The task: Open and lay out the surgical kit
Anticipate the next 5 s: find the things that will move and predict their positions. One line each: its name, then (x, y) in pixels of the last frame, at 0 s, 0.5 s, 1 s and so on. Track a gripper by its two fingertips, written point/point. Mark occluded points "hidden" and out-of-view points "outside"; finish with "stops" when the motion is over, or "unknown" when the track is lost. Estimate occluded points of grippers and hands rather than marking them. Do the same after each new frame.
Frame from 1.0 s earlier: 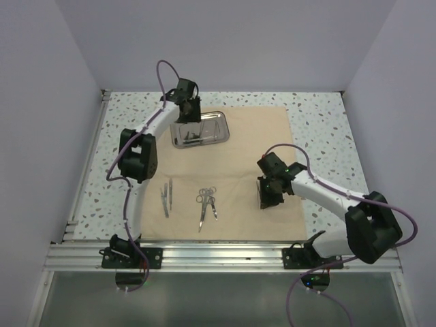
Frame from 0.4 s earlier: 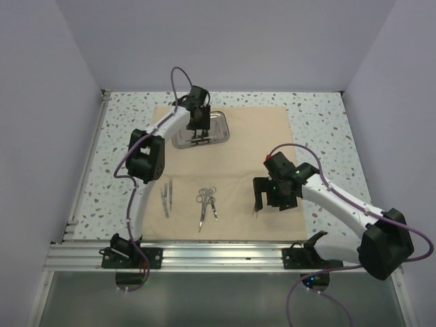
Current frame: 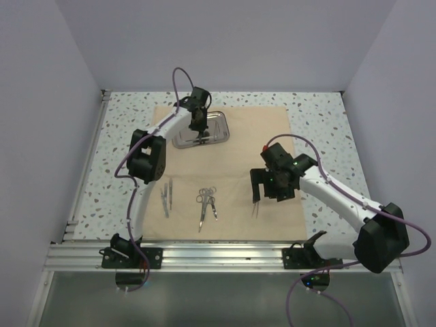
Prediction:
narrow steel tweezers: (202, 131) (204, 132) (225, 140) (247, 201) (249, 206) stops
pointed steel tweezers: (217, 128) (217, 128) hidden (217, 128) (217, 128) (217, 128) (217, 128) (217, 128) (217, 128) (245, 136) (262, 180)
robot's left gripper: (202, 131)/(202, 131) (204, 130)/(204, 130) (226, 140)/(226, 140) (248, 200)/(248, 200) (239, 195)/(257, 197) (178, 139)/(195, 137) (149, 139)/(167, 137) (145, 143)/(162, 140) (147, 146)/(163, 144) (152, 146)/(168, 144) (155, 151)/(170, 149)
robot's right gripper: (254, 201)/(276, 200) (250, 181)/(274, 180) (260, 156)/(286, 158) (281, 162)/(308, 169) (273, 164)/(300, 169) (214, 123)/(237, 123) (205, 131)/(225, 131) (213, 132)/(221, 132) (220, 132)/(220, 132) (243, 133)/(243, 133) (265, 185)/(265, 185)

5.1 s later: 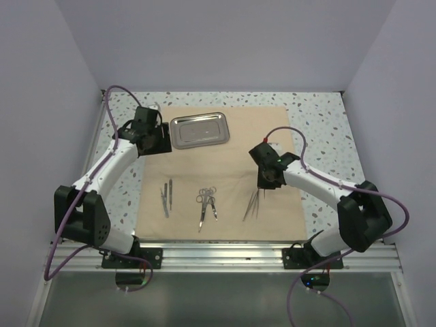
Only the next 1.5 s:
pointed steel tweezers: (264, 187) (262, 195) (260, 198) (260, 198)
robot's left gripper: (155, 151)/(170, 149) (148, 149)/(164, 146) (145, 160)/(162, 157) (142, 176)/(157, 175)
robot's right gripper: (264, 186)/(264, 186) (256, 192)/(279, 197) (291, 200)/(308, 206) (334, 223)/(344, 222)

